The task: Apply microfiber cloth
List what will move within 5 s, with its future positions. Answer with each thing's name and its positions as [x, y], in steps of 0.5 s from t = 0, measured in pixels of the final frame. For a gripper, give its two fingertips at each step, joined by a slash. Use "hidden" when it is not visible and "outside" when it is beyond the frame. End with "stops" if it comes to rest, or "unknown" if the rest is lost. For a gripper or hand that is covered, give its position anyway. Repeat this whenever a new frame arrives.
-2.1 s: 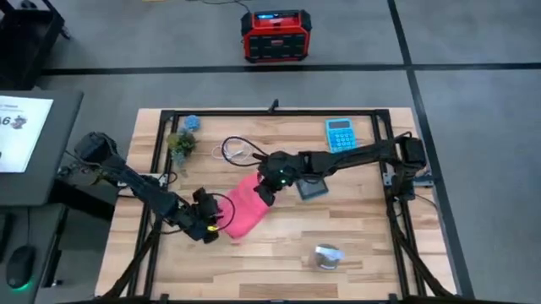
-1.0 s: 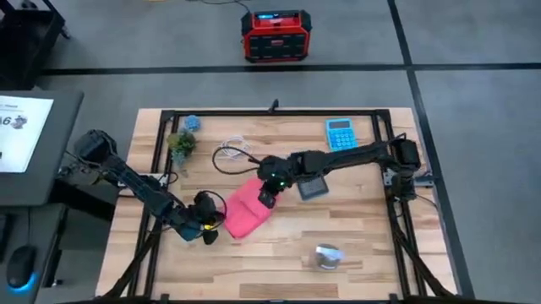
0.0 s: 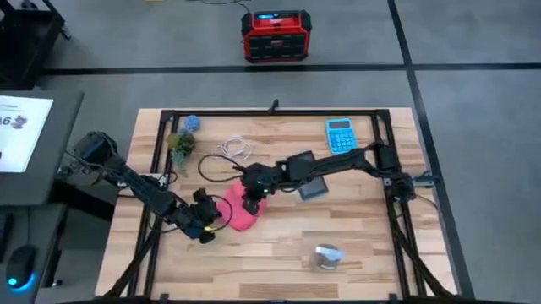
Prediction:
left gripper: [222, 215]/[221, 212] [228, 221]/[227, 217] [230, 226]/[229, 224] [229, 220]/[228, 218] [231, 219]/[230, 217] [229, 218]/[228, 215] [234, 213]/[234, 208] [238, 211]/[239, 205] [242, 212]/[243, 207] stops
right gripper: [243, 198]/[241, 193] [235, 209]/[234, 204] [233, 216]/[232, 212] [231, 220]/[231, 217] [231, 219]/[230, 215] [235, 213]/[233, 202] [233, 213]/[232, 206] stops

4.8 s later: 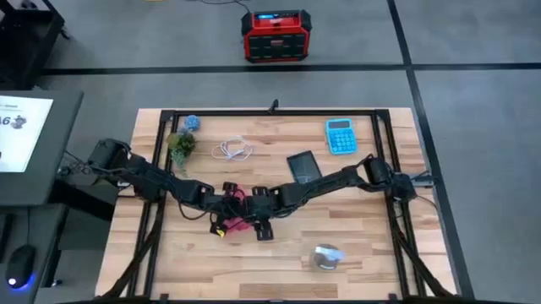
pink microfiber cloth: [236, 209] [237, 206] [237, 203] [236, 203] [236, 203] [236, 202] [237, 199] [245, 200] [254, 198] stops
left gripper: [245, 213]/[247, 208] [241, 209]/[242, 204] [238, 203]/[238, 199] [239, 201]/[239, 198] [239, 200]/[238, 196] [234, 200]/[234, 196] [222, 200]/[221, 195] [224, 205]/[223, 200] [224, 207]/[223, 202] [225, 206]/[224, 202] [227, 206]/[226, 198]
right gripper: [232, 213]/[232, 208] [233, 213]/[233, 209] [234, 203]/[234, 200] [233, 205]/[234, 202] [231, 208]/[231, 204] [232, 198]/[232, 194] [233, 191]/[234, 188] [238, 203]/[238, 199] [244, 209]/[243, 206] [243, 223]/[242, 221] [241, 218]/[240, 215]

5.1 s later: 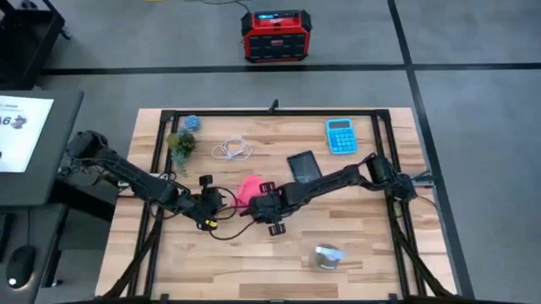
pink microfiber cloth: [254, 198] [254, 198] [254, 199] [254, 203] [255, 215] [259, 228] [273, 243] stops
left gripper: [227, 206]/[227, 198] [233, 208]/[232, 198] [239, 211]/[237, 199] [244, 213]/[242, 200] [244, 212]/[242, 201] [245, 217]/[243, 208] [249, 240]/[250, 233] [253, 238]/[254, 231] [256, 229]/[257, 221] [261, 215]/[261, 208] [265, 199]/[265, 192]
right gripper: [240, 215]/[239, 213] [239, 215]/[238, 212] [237, 215]/[236, 211] [237, 214]/[236, 210] [243, 213]/[243, 209] [251, 216]/[250, 212] [260, 233]/[259, 228] [263, 231]/[262, 226] [302, 219]/[302, 210] [322, 207]/[321, 196] [325, 189]/[321, 177]

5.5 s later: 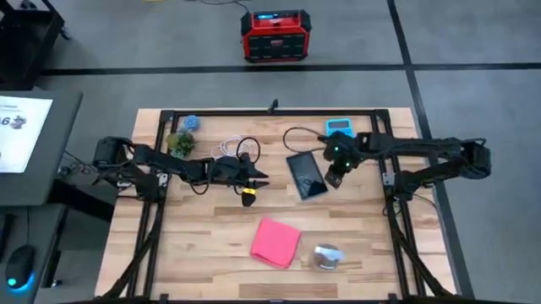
pink microfiber cloth: [275, 243] [275, 243] [275, 243] [275, 243] [275, 243] [275, 243] [275, 243] [277, 243] [278, 242] [281, 235] [287, 212]
dark tablet with teal edge: [307, 175] [306, 175] [305, 176] [301, 174] [297, 173] [291, 173] [278, 182] [280, 185] [282, 188] stops
left gripper: [270, 183]/[270, 177] [283, 185]/[282, 179] [297, 187]/[295, 181] [280, 187]/[279, 182] [264, 186]/[264, 183] [255, 189]/[255, 186] [272, 203]/[272, 197] [273, 214]/[274, 209] [275, 225]/[276, 220] [277, 228]/[280, 224] [282, 205]/[283, 201]
right gripper: [329, 172]/[322, 158] [324, 173]/[319, 161] [319, 174]/[316, 165] [313, 175]/[311, 168] [307, 176]/[306, 171] [299, 179]/[299, 175] [286, 192]/[286, 187] [288, 193]/[288, 189] [291, 195]/[291, 190] [293, 197]/[293, 192] [295, 198]/[295, 194]

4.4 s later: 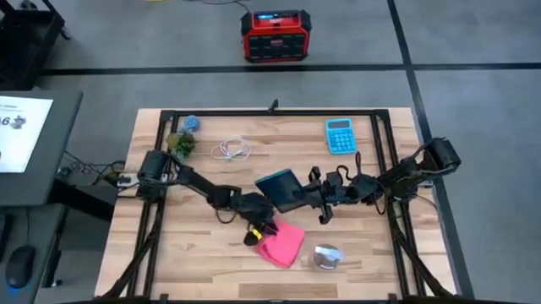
pink microfiber cloth: [280, 241] [288, 211] [280, 215] [273, 213] [273, 213] [273, 213] [279, 214] [281, 218] [279, 219] [278, 218] [280, 207]
dark tablet with teal edge: [283, 190] [284, 189] [288, 183] [286, 182] [285, 182] [284, 180] [285, 177] [286, 174] [284, 178] [283, 183] [282, 192]
left gripper: [276, 234]/[278, 230] [285, 206]/[286, 202] [272, 201]/[273, 198] [263, 198]/[264, 190] [250, 216]/[253, 208] [253, 218]/[255, 209] [265, 218]/[267, 214] [272, 220]/[272, 217] [266, 219]/[267, 214] [262, 216]/[263, 210] [266, 205]/[267, 197]

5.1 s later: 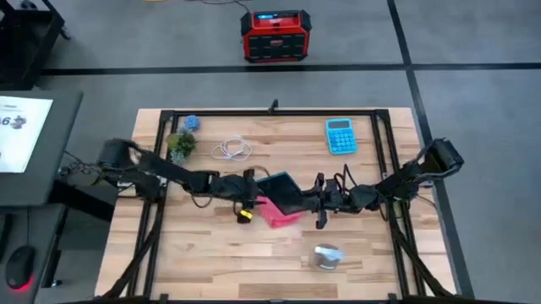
pink microfiber cloth: [281, 204] [281, 203] [281, 202] [281, 202] [281, 202] [281, 202] [281, 202] [281, 202] [281, 202] [280, 198] [280, 187]
dark tablet with teal edge: [282, 193] [272, 189] [261, 184] [262, 186] [267, 189] [270, 194] [271, 195] [273, 197] [274, 186] [278, 188] [281, 180]
left gripper: [267, 203]/[268, 195] [263, 203]/[262, 194] [258, 203]/[256, 192] [262, 201]/[262, 193] [268, 199]/[268, 196] [268, 202]/[268, 199] [270, 202]/[270, 200] [271, 203]/[271, 200] [270, 191]/[270, 188] [275, 194]/[275, 192] [275, 187]/[275, 183]
right gripper: [292, 201]/[292, 197] [281, 196]/[281, 192] [271, 192]/[271, 188] [273, 192]/[273, 187] [286, 198]/[285, 190] [319, 223]/[317, 211] [319, 239]/[324, 225] [319, 254]/[332, 239] [320, 247]/[334, 236] [320, 243]/[332, 234] [318, 240]/[330, 231]

